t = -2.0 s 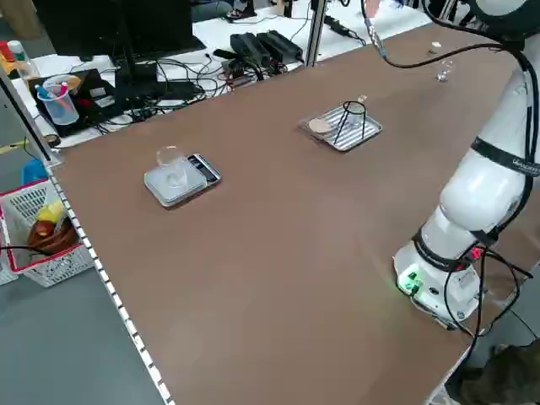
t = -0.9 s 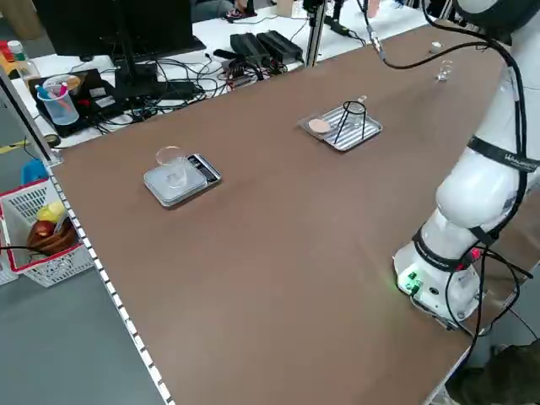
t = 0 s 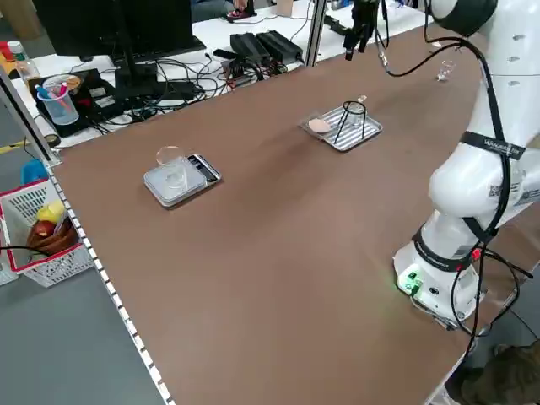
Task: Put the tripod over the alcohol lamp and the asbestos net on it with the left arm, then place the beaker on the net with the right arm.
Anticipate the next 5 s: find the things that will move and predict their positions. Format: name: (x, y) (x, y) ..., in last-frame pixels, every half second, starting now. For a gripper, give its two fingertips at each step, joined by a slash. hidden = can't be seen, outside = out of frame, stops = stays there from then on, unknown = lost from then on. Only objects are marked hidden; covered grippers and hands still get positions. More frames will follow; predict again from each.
left gripper: (348, 60)/(361, 52) (351, 73)/(362, 67) (353, 87)/(363, 82) (355, 100)/(364, 96) stops

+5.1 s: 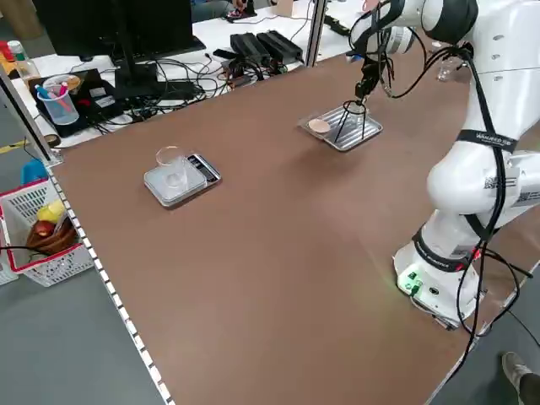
glass alcohol lamp: (358, 111) (359, 102) (361, 92) (385, 88) (397, 91) (397, 98) stops
left gripper: (359, 103)/(362, 100) (360, 94)/(363, 90) (361, 85)/(364, 81) (385, 81)/(388, 78) (397, 84)/(401, 81) (398, 91)/(402, 88) (399, 88)/(404, 85) (399, 83)/(405, 78) (377, 84)/(382, 80) (355, 85)/(360, 82) (352, 95)/(357, 91)
right gripper: (442, 61)/(456, 70) (441, 61)/(455, 71) (440, 62)/(454, 72) (439, 62)/(453, 72) (438, 62)/(451, 73) (437, 62)/(450, 73) (437, 62)/(450, 73) (437, 62)/(450, 73) (437, 64)/(448, 73) stops

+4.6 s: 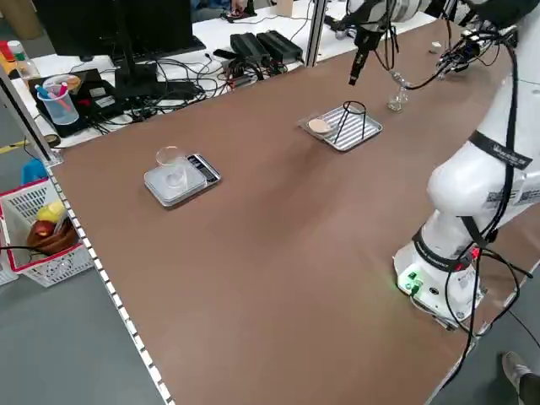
black wire tripod: (352, 121) (352, 121) (352, 121) (352, 120) (353, 119) (354, 117) (360, 106) (371, 88) (382, 73) (399, 74) (407, 76)
left gripper: (351, 85)/(355, 82) (353, 98)/(357, 94) (354, 111)/(358, 106) (355, 118)/(359, 113) (355, 118)/(359, 114) (354, 118)/(358, 114) (360, 107)/(364, 104) (370, 89)/(374, 86) (382, 74)/(385, 71) (401, 72)/(405, 69) (411, 72)/(415, 70)
right gripper: (437, 65)/(445, 73) (436, 65)/(444, 74) (436, 64)/(443, 74) (435, 62)/(442, 73) (432, 58)/(440, 70) (430, 54)/(439, 67) stops

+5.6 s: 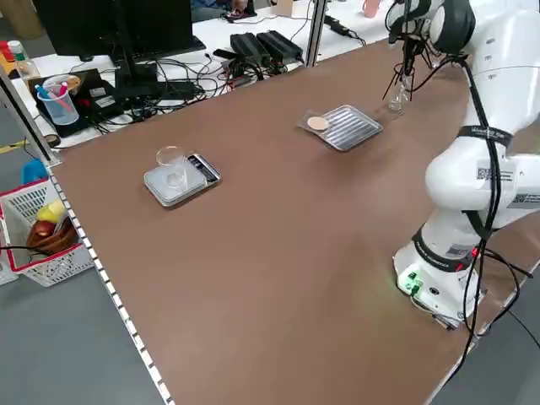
black wire tripod: (400, 81) (402, 84) (403, 87) (403, 90) (403, 92) stops
left gripper: (405, 76)/(409, 73) (407, 79)/(411, 76) (408, 81)/(412, 78) (408, 83)/(412, 81) (407, 84)/(412, 82) (407, 85)/(411, 82) (406, 85)/(411, 82) (399, 83)/(403, 80) (380, 79)/(385, 75) (362, 74)/(366, 70) (336, 77)/(341, 75)

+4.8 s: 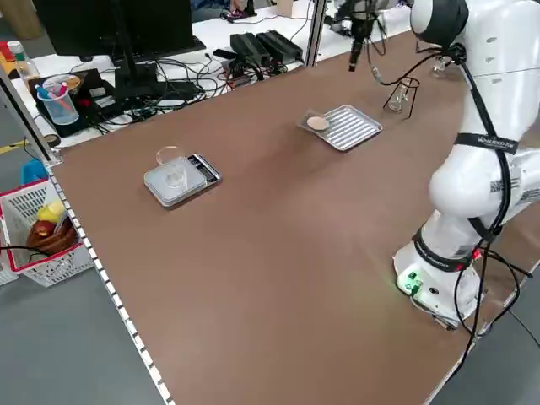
left gripper: (351, 72)/(354, 68) (314, 85)/(320, 85) (285, 99)/(294, 101) (291, 115)/(300, 106) (294, 123)/(305, 109) (296, 124)/(309, 112) (297, 125)/(309, 113) (297, 125)/(310, 114) (299, 125)/(311, 114) (302, 124)/(312, 113) (305, 123)/(314, 113)

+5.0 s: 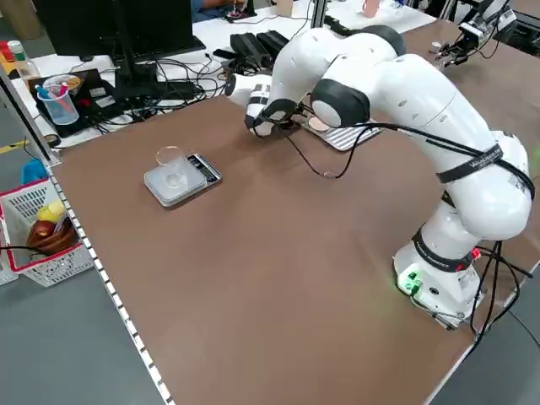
left gripper: (305, 123)/(314, 113) (305, 122)/(308, 119) (303, 121)/(306, 117) (310, 110)/(313, 106) (322, 93)/(326, 89) (352, 84)/(355, 80) (379, 77)/(382, 74) (390, 78)/(393, 74) (397, 80)/(400, 76) (398, 82)/(402, 78) (398, 84)/(402, 80)

